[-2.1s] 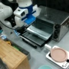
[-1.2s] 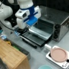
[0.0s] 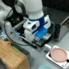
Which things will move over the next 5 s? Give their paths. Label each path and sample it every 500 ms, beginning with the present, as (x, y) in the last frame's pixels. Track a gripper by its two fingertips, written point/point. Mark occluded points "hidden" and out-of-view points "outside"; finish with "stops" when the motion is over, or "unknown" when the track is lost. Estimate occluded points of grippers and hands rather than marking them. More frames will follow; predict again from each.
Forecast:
gripper: (37, 41)/(44, 35) (35, 49)/(42, 41) (35, 52)/(43, 44) (37, 58)/(44, 50) (39, 63)/(46, 54) (39, 65)/(47, 57) (40, 67)/(47, 59) outside/(47, 63) outside/(48, 66) outside/(48, 68) outside/(48, 68)

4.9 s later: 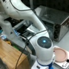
gripper: outside/(48, 68) outside outside outside outside outside outside outside outside outside outside

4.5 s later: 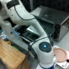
gripper: outside outside outside outside/(50, 67) (49, 68)/(52, 65) (52, 63)/(55, 60) (57, 57)/(60, 54) (59, 53)/(62, 50) (59, 53)/(62, 51) (59, 54)/(62, 52) (59, 55)/(62, 51)

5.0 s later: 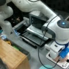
gripper: (59, 55)/(62, 51) (57, 56)/(64, 50) (57, 56)/(64, 50) (57, 56)/(64, 50) (56, 53)/(63, 47) (55, 53)/(62, 47) (53, 55)/(60, 48) (52, 57)/(58, 49) (48, 62)/(54, 53) (44, 67)/(49, 57) outside/(46, 63)

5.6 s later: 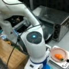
gripper: outside/(45, 67) outside outside outside outside outside outside outside outside outside outside

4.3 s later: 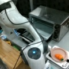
teal bowl: (47, 68) (47, 68) (48, 68) (48, 68) (49, 66) (49, 64) (50, 62) (51, 58) (53, 54) (54, 48) (54, 43)
gripper: outside outside outside outside outside outside (44, 68)/(44, 68) (44, 67)/(44, 66) (46, 61)/(46, 60) (48, 55)/(48, 55) (48, 49)/(48, 49)

